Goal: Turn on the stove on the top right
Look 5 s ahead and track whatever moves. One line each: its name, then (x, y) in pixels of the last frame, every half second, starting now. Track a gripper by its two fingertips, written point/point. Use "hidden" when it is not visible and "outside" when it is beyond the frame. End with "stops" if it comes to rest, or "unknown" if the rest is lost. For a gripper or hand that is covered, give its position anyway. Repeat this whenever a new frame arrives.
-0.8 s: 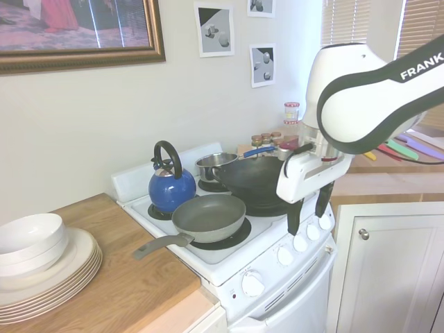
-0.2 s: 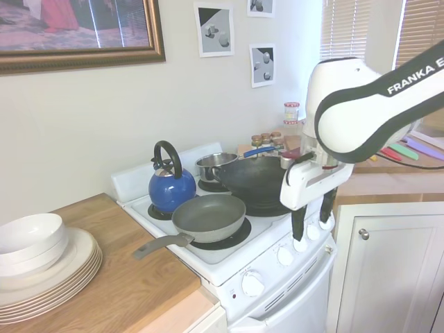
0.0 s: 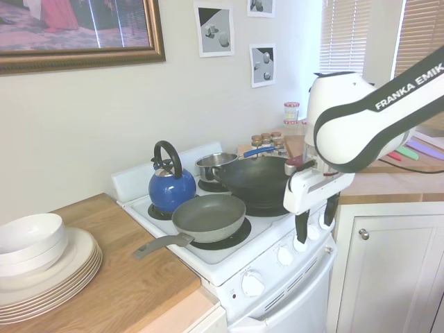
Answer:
gripper: (326, 224)/(305, 238) (331, 231)/(310, 243) (338, 226)/(317, 236) (333, 229)/(316, 238) (330, 227)/(318, 233) (321, 225)/(321, 226) (318, 225)/(318, 225) (316, 226)/(316, 226) (316, 227)/(316, 227) (313, 228)/(313, 228) (309, 231)/(309, 231)

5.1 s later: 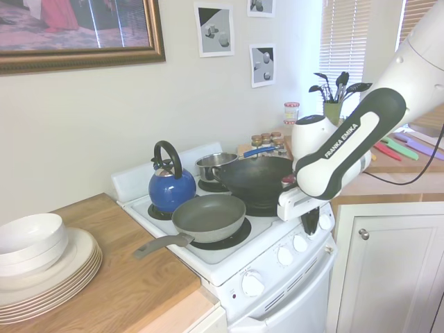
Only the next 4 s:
gripper: (309, 232)/(309, 232) (310, 233)/(310, 233) (312, 239)/(312, 239) (312, 240)/(312, 240) (312, 244)/(312, 244) (316, 245)/(316, 245) (322, 250)/(322, 250) (326, 247)/(322, 250) (332, 240)/(317, 250)

